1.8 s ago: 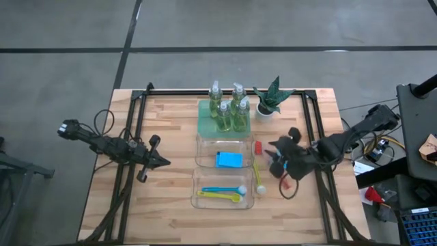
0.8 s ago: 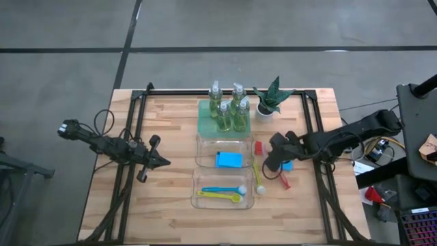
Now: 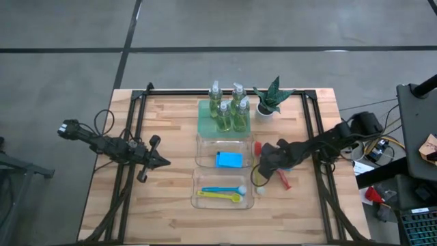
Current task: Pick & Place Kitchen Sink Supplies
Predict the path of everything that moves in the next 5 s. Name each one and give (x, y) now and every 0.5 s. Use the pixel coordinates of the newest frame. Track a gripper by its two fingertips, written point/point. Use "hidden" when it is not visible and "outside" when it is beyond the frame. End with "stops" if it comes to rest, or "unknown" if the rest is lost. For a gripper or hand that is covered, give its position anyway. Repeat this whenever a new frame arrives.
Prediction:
red dish brush: (272, 165) (274, 163) (257, 167) (240, 171) (232, 175) (227, 180) (224, 184) (223, 186) stops
robot's right gripper: (265, 160)/(267, 157) (265, 157)/(266, 155) (260, 151)/(261, 149) (232, 162)/(232, 160) (214, 182)/(215, 180) (214, 185)/(214, 183) (210, 181)/(210, 179) (211, 180)/(212, 178) (214, 180)/(215, 178) (214, 183)/(215, 181) (214, 185)/(215, 183)

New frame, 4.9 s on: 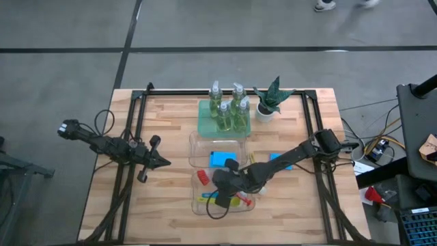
green brush with white bristles: (256, 174) (256, 174) (256, 174) (256, 174) (256, 174) (256, 174) (256, 174) (257, 174) (255, 170) (252, 165) (249, 160)
robot's right gripper: (215, 184)/(215, 182) (214, 190)/(214, 187) (212, 188)/(215, 180) (218, 185)/(220, 176) (244, 173)/(247, 166) (259, 170)/(264, 166) (256, 178)/(260, 174) (255, 178)/(259, 175) (259, 176)/(260, 174) (266, 171)/(267, 170) (257, 161)/(258, 160)

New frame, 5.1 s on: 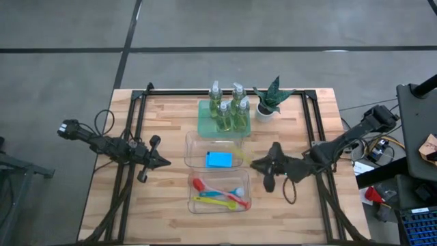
green brush with white bristles: (249, 159) (227, 186) (223, 188) stops
robot's right gripper: (251, 164)/(252, 162) (230, 188)/(230, 186) (227, 190)/(227, 188) (227, 191)/(228, 186) (233, 197)/(234, 190) (255, 196)/(256, 190) (270, 185)/(272, 178) (275, 171)/(278, 165) (275, 168)/(278, 162) (276, 167)/(279, 161) (277, 165)/(278, 163)

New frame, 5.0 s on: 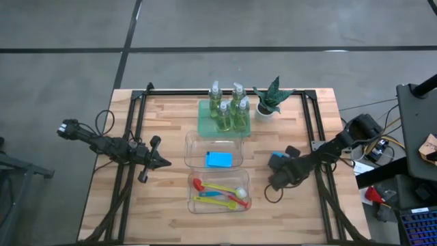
blue sponge: (282, 160) (279, 154) (261, 151) (239, 149) (221, 148) (219, 154) (217, 160) stops
robot's right gripper: (277, 165)/(278, 163) (277, 159)/(277, 159) (252, 146)/(252, 146) (224, 147)/(224, 147) (219, 151)/(219, 151) (218, 159)/(218, 158) (225, 162)/(227, 155) (241, 156)/(241, 156) (262, 153)/(262, 152) (270, 152)/(270, 152) (271, 161)/(271, 161)

